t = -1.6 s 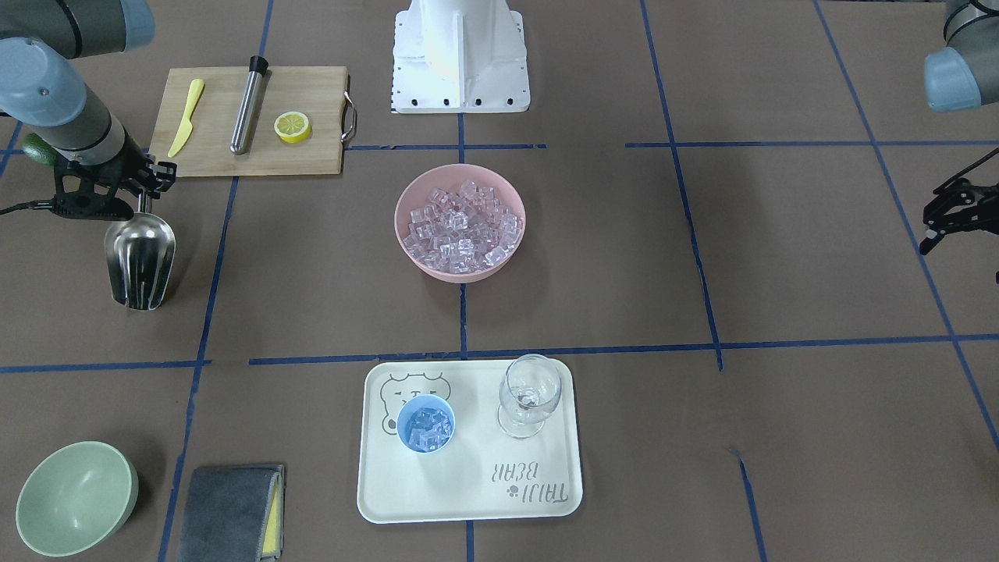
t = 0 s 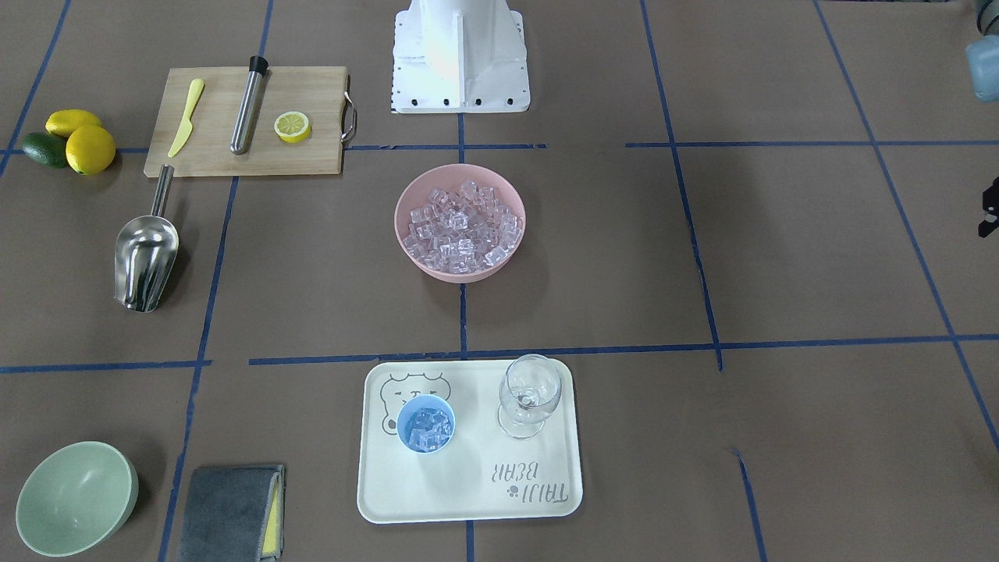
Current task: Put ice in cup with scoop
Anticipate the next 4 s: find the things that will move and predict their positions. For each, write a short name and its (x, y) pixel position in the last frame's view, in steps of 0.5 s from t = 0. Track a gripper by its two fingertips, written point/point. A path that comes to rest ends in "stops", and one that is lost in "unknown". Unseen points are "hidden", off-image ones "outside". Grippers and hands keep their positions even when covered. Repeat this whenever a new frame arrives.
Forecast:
robot's left gripper: outside/(981, 233) outside outside outside outside stops

